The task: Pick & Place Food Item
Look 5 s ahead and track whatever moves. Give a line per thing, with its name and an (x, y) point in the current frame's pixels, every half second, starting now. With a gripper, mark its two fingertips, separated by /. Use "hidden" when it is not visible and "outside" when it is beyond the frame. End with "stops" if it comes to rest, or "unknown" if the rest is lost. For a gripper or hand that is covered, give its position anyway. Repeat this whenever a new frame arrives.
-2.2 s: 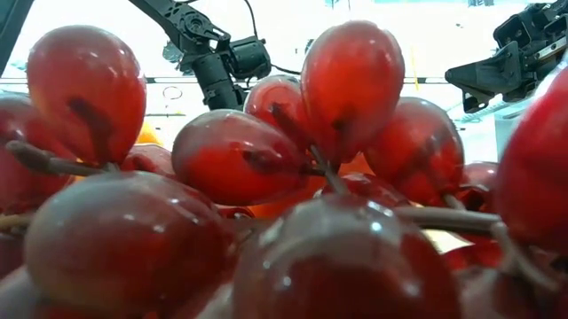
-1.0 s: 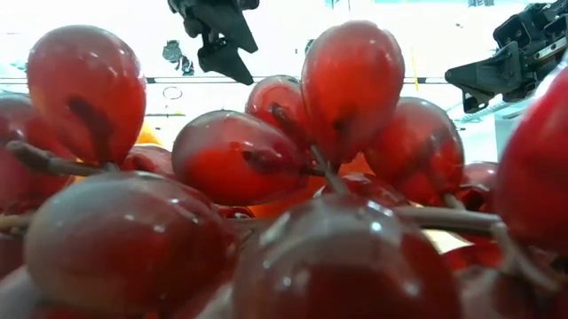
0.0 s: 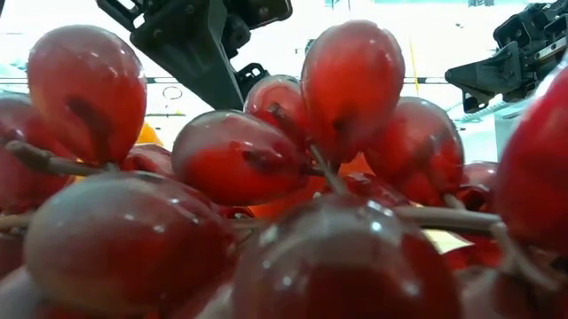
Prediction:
green fruit: hidden hidden hidden hidden hidden hidden hidden hidden hidden (467, 167) (501, 167)
robot's left gripper: (277, 145)/(245, 122) (271, 178)/(245, 166) (249, 195)/(233, 191) (292, 161)/(289, 155) (352, 104)/(359, 90) (356, 101)/(360, 92) (357, 102)/(365, 80) (355, 106)/(364, 82) (353, 109)/(362, 87) (356, 105)/(367, 75) (355, 108)/(367, 81)
robot's right gripper: (451, 97)/(451, 97) (451, 97)/(451, 97) (451, 98)/(451, 98) (451, 98)/(451, 98) (451, 97)/(451, 97) (451, 97)/(451, 97) (450, 72)/(450, 72) (459, 14)/(459, 14) (447, 40)/(447, 40) (452, 30)/(442, 46) (511, 18)/(448, 69)

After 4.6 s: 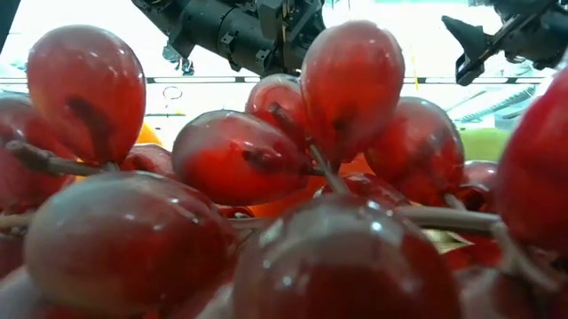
green fruit: (481, 168) (506, 167) (470, 170) (469, 175) hidden hidden hidden hidden hidden hidden hidden
robot's left gripper: (357, 105)/(367, 75) (354, 109)/(367, 82) (351, 114)/(364, 88) (351, 113)/(365, 87) (351, 113)/(365, 87) (351, 114)/(364, 88) stops
robot's right gripper: (466, 10)/(444, 37) (526, 22)/(452, 72) outside outside/(561, 191) (503, 143)/(472, 144) (429, 153)/(414, 171) (393, 237)/(374, 225) (385, 233)/(376, 229) (403, 244)/(403, 244) (403, 118)/(403, 118) (387, 89)/(387, 89)

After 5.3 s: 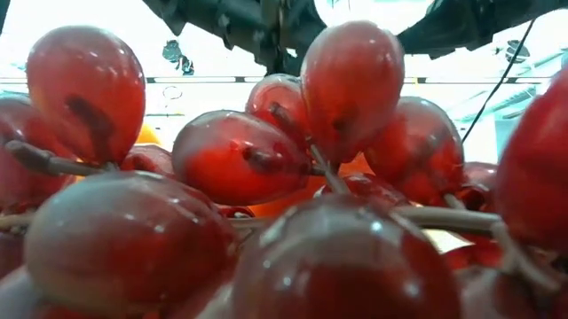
robot's left gripper: (341, 81)/(353, 55) (295, 33)/(299, 3) (293, 70)/(301, 53) (293, 78)/(302, 63) (293, 78)/(302, 63) (293, 78)/(302, 63) (292, 79)/(302, 63) (292, 77)/(305, 56) (293, 73)/(305, 50) stops
robot's right gripper: (386, 47)/(386, 47) (358, 59)/(358, 59) (341, 108)/(341, 108) (346, 150)/(346, 150) (348, 153)/(348, 152) (349, 140)/(350, 135) (353, 64)/(348, 73) (371, 9)/(328, 57) (377, 26)/(284, 98) (347, 182)/(288, 172) (311, 171)/(285, 162)

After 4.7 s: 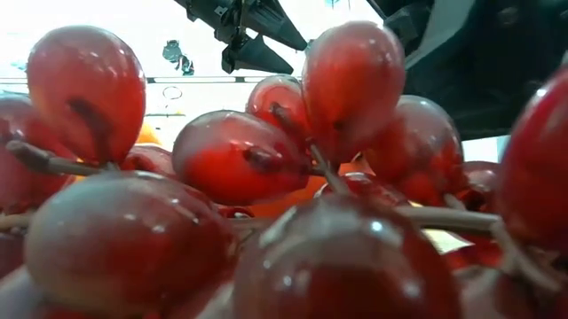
robot's left gripper: (294, 72)/(306, 48) (292, 70)/(304, 44) (305, 78)/(316, 57) (309, 127)/(326, 121) (341, 91)/(362, 73) (339, 94)/(358, 78) (339, 94)/(354, 82) (287, 93)/(300, 88) (258, 144)/(269, 139) (247, 185)/(259, 182) (247, 187)/(260, 186)
robot's right gripper: (333, 189)/(288, 177) (328, 150)/(306, 142) (373, 88)/(365, 93) (384, 93)/(378, 99) (380, 83)/(373, 94) (351, 74)/(346, 85) (348, 69)/(343, 82) (368, 36)/(359, 57) (382, 48)/(373, 68) stops

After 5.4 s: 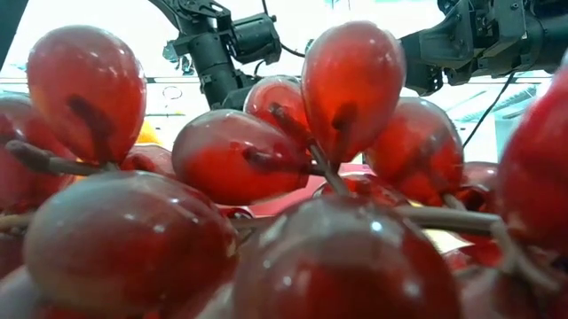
robot's left gripper: (248, 171)/(262, 166) (251, 139)/(265, 126) (230, 93)/(225, 47) (150, 117)/outside (174, 156)/(157, 114) (150, 123)/(142, 80) (58, 144)/(7, 67) (58, 157)/(23, 112) (97, 165)/(97, 165) (147, 155)/(157, 165) (115, 121)/(116, 106)

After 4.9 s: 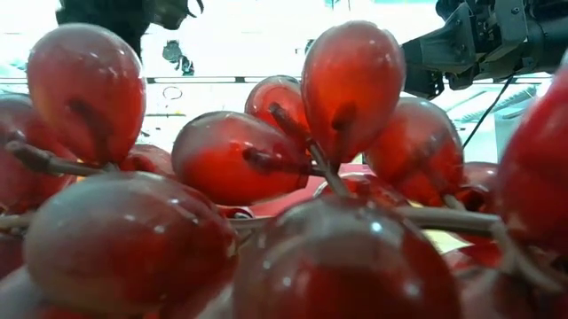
yellow round fruit: hidden hidden hidden hidden (180, 146) (216, 121) (253, 70) (263, 53) (266, 47) (330, 51) (340, 10)
robot's left gripper: (131, 123)/(140, 115) (96, 142)/(100, 132) (94, 172)/(91, 171) (129, 182)/(129, 185) (184, 153)/(186, 140) (230, 133)/(228, 114) (266, 79)/(265, 41) (270, 79)/(271, 36) (284, 29)/outside (304, 0)/outside outside
robot's right gripper: (383, 58)/(374, 77) (384, 61)/(374, 79) (384, 61)/(374, 79) (384, 62)/(374, 80) (378, 45)/(366, 69) (303, 81)/(295, 73) (272, 96)/(274, 63) (271, 66)/(270, 46) (274, 65)/(273, 62) (329, 63)/(327, 79) (347, 1)/(335, 36)

